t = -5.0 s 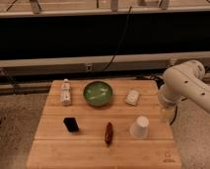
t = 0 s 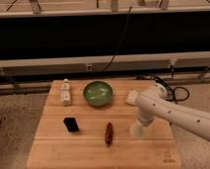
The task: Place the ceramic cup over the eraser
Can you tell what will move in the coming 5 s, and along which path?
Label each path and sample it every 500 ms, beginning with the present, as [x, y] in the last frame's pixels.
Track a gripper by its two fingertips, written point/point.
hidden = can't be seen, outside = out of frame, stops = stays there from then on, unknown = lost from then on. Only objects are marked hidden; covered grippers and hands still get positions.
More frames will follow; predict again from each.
robot's right gripper: [146, 136]/[134, 115] [142, 131]/[136, 120] [139, 126]/[138, 124] [139, 126]/[138, 124] [139, 126]/[138, 124] [138, 125]/[137, 124] [139, 127]/[136, 122] [138, 126]/[136, 123] [137, 125]/[135, 123] [136, 125]/[135, 123] [135, 124]/[134, 122]

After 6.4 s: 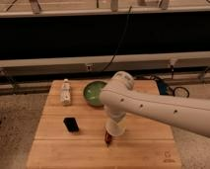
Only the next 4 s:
white ceramic cup: [116, 125] [103, 122] [90, 120] [79, 118] [74, 118] [69, 118] [64, 118] [68, 118] [74, 122]
robot's right gripper: [114, 122]/[113, 120] [98, 120]/[96, 119] [82, 117]/[81, 116] [76, 116]/[74, 115] [67, 119]/[65, 119] [62, 117]/[60, 117] [60, 116]/[59, 115] [63, 116]/[62, 115] [71, 119]/[68, 118]

